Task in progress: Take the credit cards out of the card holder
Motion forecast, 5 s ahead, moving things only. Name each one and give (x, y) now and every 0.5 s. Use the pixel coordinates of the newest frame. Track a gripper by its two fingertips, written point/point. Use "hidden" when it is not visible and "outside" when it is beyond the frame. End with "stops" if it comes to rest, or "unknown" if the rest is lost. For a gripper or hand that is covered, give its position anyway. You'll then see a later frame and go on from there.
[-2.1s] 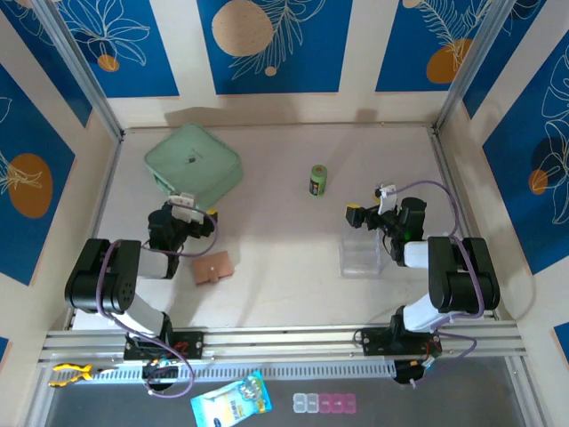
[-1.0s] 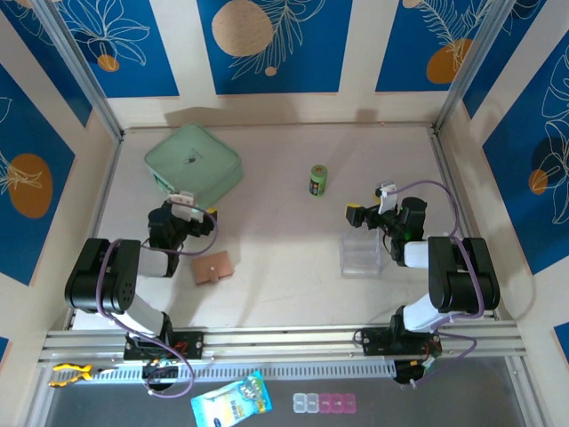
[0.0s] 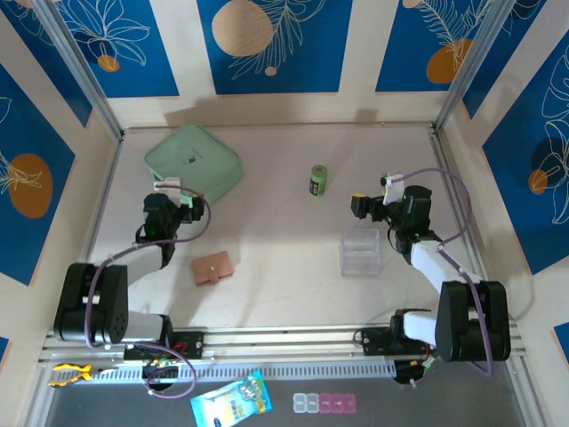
clear plastic card stand: (361, 253) (361, 253) (361, 253) (359, 253) (358, 252) (351, 247) (322, 232) (291, 214) stops
robot's left gripper: (161, 193)/(193, 192) (157, 182)/(189, 176) (161, 202)/(194, 200) (157, 203)/(190, 202) stops
robot's right gripper: (366, 190)/(394, 190) (381, 208)/(398, 215) (388, 229)/(398, 233) (382, 235)/(389, 238) (383, 232)/(387, 233) (382, 231)/(383, 231) (348, 210)/(349, 210) (310, 190)/(311, 190) stops

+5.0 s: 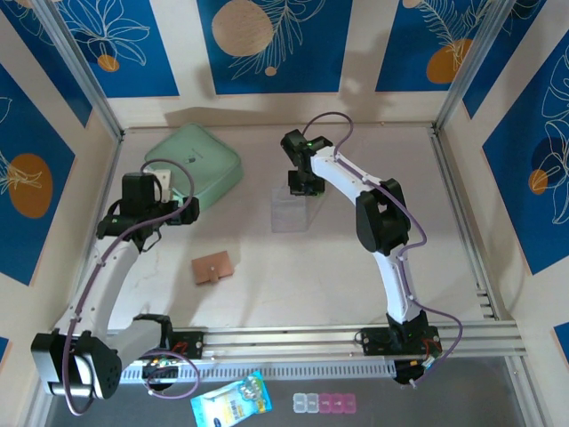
pink leather card holder: (212, 268) (212, 268) (212, 268) (212, 268) (217, 276) (225, 280) (237, 276) (262, 271) (270, 271) (275, 272) (276, 272)
robot's left gripper: (155, 203)/(189, 202) (167, 210)/(199, 210) (197, 231)/(226, 232) (205, 245)/(234, 247) (209, 268)/(239, 273) (208, 277)/(235, 282) (224, 271)/(248, 276) (254, 267)/(279, 271) (263, 272)/(291, 273) (265, 261)/(294, 262) (248, 252)/(268, 249)
robot's right gripper: (310, 188)/(313, 188) (306, 184)/(312, 184) (311, 196)/(319, 197) (312, 206)/(320, 206) (325, 211)/(333, 212) (330, 216)/(338, 217) (337, 216)/(345, 218) (351, 217)/(360, 219) (351, 218)/(360, 220) (340, 227)/(349, 229) (310, 241)/(320, 242)

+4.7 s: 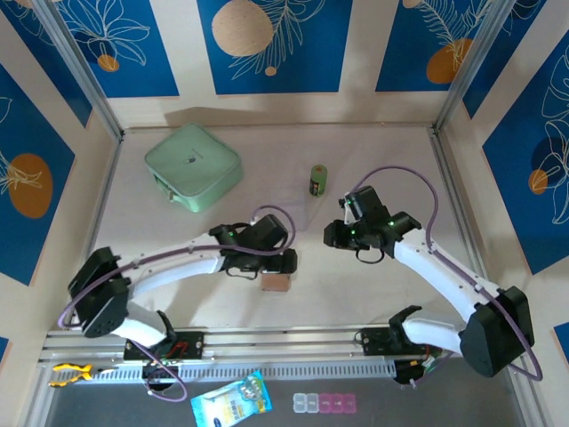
robot's left gripper: (261, 259)/(289, 260) (247, 255)/(262, 252) (255, 258)/(259, 256) (263, 263)/(263, 263) (262, 265)/(262, 265) (265, 267)/(265, 267) (265, 268)/(265, 268) (263, 269)/(263, 268) (262, 263)/(265, 262) stops
robot's right gripper: (335, 230)/(344, 232) (303, 246)/(313, 246) (279, 253)/(288, 254) (281, 260)/(290, 260) (277, 260)/(287, 260) (280, 260)/(285, 260) (283, 260)/(283, 260) (297, 257)/(300, 257) (295, 257)/(301, 258) (295, 263)/(300, 263) (295, 263)/(300, 264)

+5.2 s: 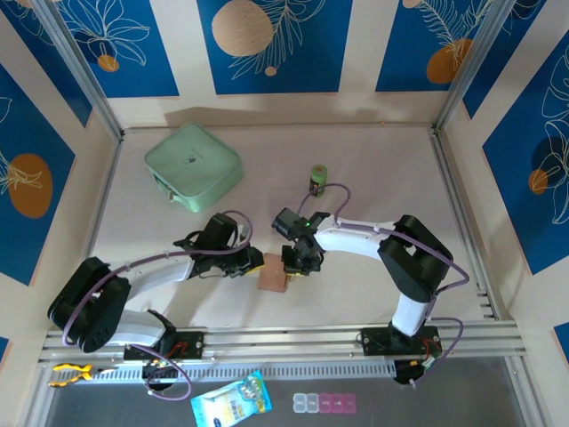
pink leather card holder: (274, 272) (276, 272) (286, 269) (285, 267) (281, 266) (285, 266) (297, 267) (291, 267) (285, 268) stops
black credit card: hidden hidden hidden hidden (276, 263) (280, 264) (289, 266) (281, 267) (275, 267) stops
robot's left gripper: (260, 261)/(263, 259) (260, 261)/(264, 259) (258, 257)/(262, 255) (254, 250)/(259, 248) (254, 250)/(259, 248) (256, 255)/(261, 253) (260, 257)/(264, 255) (261, 261)/(264, 260) (257, 267)/(258, 266) stops
robot's right gripper: (296, 264)/(300, 264) (298, 262)/(299, 263) (309, 253)/(310, 253) (305, 244)/(306, 244) (293, 238)/(294, 238) (318, 245)/(319, 245) (340, 253)/(341, 253) (326, 253)/(328, 252) (319, 253)/(327, 252) (322, 258)/(336, 255) (334, 261)/(350, 261)

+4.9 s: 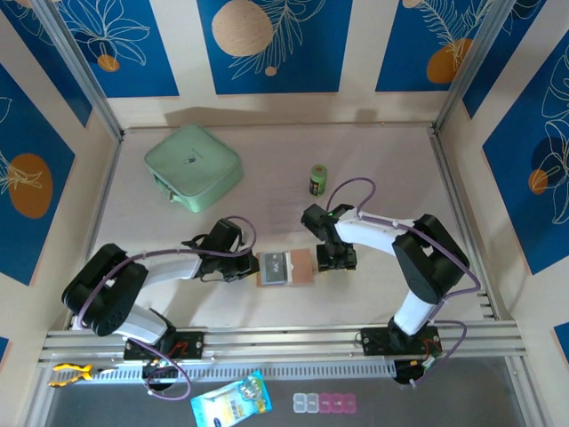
robot's left gripper: (257, 267)/(258, 266) (257, 267)/(258, 266) (257, 267)/(258, 266) (257, 267)/(258, 266) (257, 267)/(258, 266) (252, 265)/(254, 265) (263, 256)/(265, 255) (271, 255)/(273, 255) (273, 259)/(274, 258) (271, 264)/(272, 264) (271, 264)/(271, 264)
robot's right gripper: (335, 261)/(351, 260) (327, 251)/(343, 251) (296, 238)/(305, 238) (295, 253)/(307, 252) (297, 257)/(309, 256) (299, 254)/(312, 254) (291, 252)/(300, 254) (287, 251)/(294, 253) (288, 254)/(294, 256) (287, 254)/(293, 256) (286, 257)/(290, 259)

